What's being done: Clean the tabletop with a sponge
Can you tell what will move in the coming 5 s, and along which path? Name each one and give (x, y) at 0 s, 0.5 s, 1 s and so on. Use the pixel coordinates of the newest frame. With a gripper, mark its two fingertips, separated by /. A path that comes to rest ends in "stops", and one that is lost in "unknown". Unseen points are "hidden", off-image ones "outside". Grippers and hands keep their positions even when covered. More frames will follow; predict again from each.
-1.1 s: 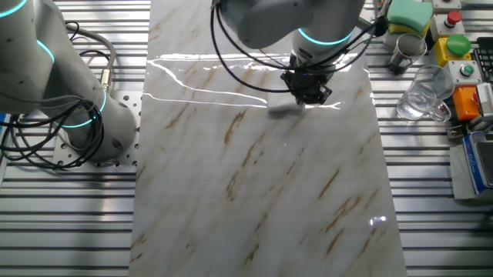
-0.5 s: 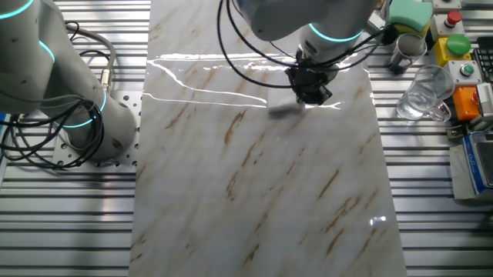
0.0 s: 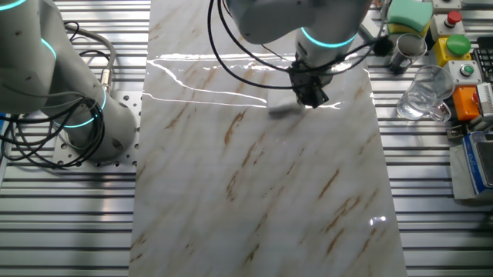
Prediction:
white sponge: (286, 99) (287, 98) (287, 102) (284, 122) (278, 142) (277, 148) (278, 148) (283, 140) (286, 124) (289, 113) (294, 110)
gripper: (301, 101)/(301, 101) (301, 101)/(301, 101) (302, 109)/(302, 109) (301, 130)/(301, 130) (296, 147)/(296, 147) (294, 151)/(294, 151) (293, 142)/(293, 142) (293, 120)/(293, 120) (299, 106)/(299, 106) (300, 98)/(300, 98) (310, 99)/(310, 99)

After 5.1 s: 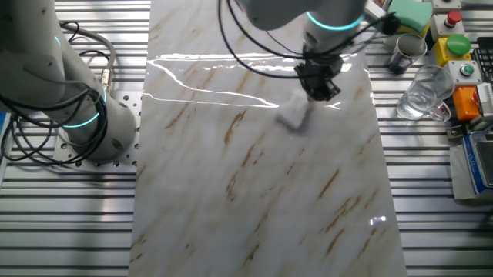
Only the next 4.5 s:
white sponge: (296, 109) (302, 119) (304, 130) (304, 135) (298, 131) (294, 128) stops
gripper: (315, 103)/(315, 103) (322, 120)/(322, 120) (324, 134)/(324, 134) (322, 136)/(322, 136) (314, 124)/(314, 124) (310, 118)/(311, 119) (311, 118)/(318, 125) (328, 134)/(333, 138) (336, 150)/(336, 150) (335, 149)/(335, 149)

